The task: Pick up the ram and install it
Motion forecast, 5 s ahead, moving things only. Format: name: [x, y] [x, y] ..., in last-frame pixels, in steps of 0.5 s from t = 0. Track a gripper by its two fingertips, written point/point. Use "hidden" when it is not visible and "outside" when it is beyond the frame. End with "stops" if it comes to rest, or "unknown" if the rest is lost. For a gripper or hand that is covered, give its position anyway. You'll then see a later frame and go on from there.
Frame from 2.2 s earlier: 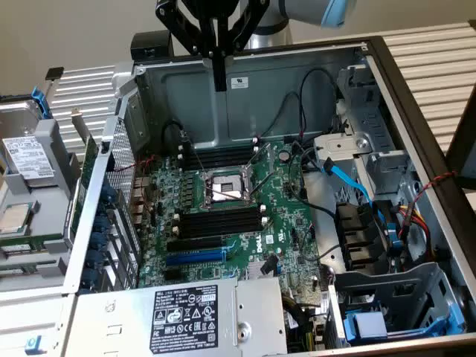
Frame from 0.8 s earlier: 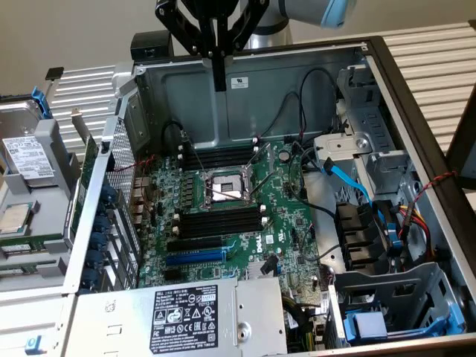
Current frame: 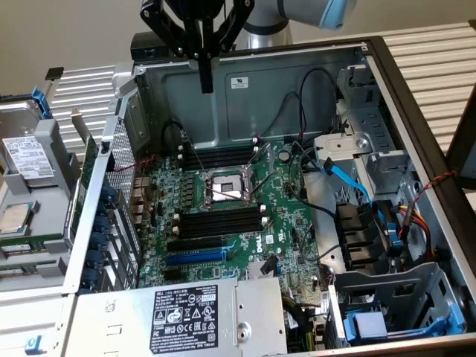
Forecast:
black two-finger gripper: [205, 93]/[210, 92] [190, 94]/[196, 94] [175, 96]/[181, 96] [159, 98]/[165, 98] [142, 101]/[148, 100] [124, 104]/[130, 103] [106, 106]/[112, 105] [89, 108]/[95, 107] [71, 111]/[77, 110] [54, 114]/[60, 113] [43, 116]/[49, 115]

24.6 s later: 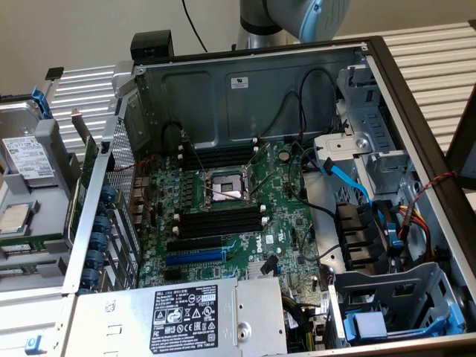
black two-finger gripper: outside outside outside [3, 225]/[5, 220] [6, 230]/[8, 224] [8, 234]/[10, 229] [9, 240]/[13, 231] [9, 250]/[17, 230] [10, 256]/[18, 232] [11, 260]/[19, 235] [13, 264]/[20, 239]

